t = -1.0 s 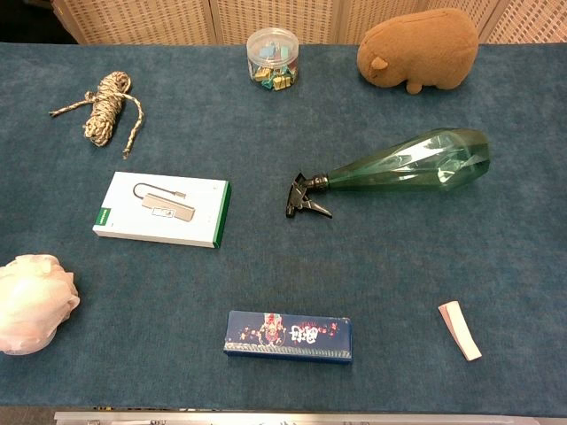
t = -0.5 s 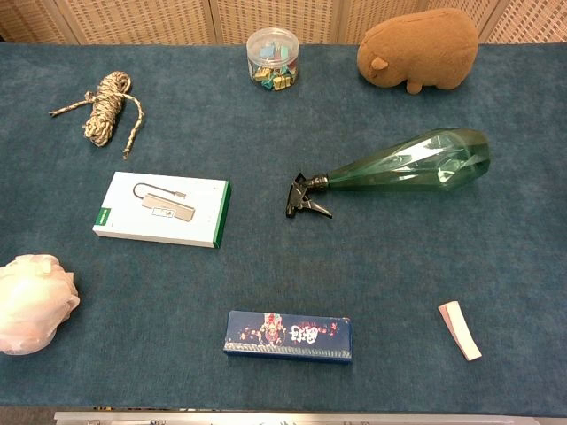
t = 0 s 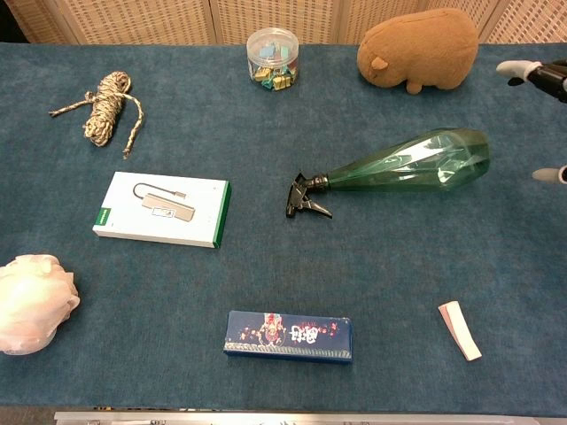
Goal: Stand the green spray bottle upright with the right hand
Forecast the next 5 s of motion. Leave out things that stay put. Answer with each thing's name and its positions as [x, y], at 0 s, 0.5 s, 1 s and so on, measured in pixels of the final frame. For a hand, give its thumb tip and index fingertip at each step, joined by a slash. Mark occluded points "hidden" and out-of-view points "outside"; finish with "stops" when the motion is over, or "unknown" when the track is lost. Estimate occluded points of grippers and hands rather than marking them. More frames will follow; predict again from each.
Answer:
green spray bottle: [409, 167] [409, 167] [409, 167] [409, 167] [408, 168] [402, 162] [395, 133] [412, 120] [418, 118] [431, 121] [443, 128]
right robot hand: [534, 174]/[498, 68] [430, 174]/[380, 92] [386, 196]/[335, 125] [388, 200]/[341, 135] [381, 198]/[348, 151] [374, 188]/[353, 140] [366, 154]/[358, 90] [386, 135]/[400, 64] [394, 132]/[437, 58] [410, 127]/[457, 63] [421, 134]/[466, 73]

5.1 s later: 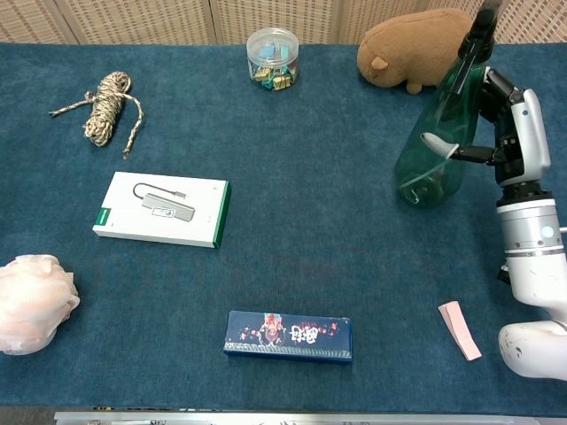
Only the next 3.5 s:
green spray bottle: [445, 129] [455, 135] [466, 137] stops
right robot hand: [423, 135]/[468, 75] [433, 142]/[474, 85] [442, 147]/[464, 95] [443, 154]/[493, 59] [452, 160]/[523, 58] [471, 151]/[551, 42] [506, 139]/[565, 38] outside

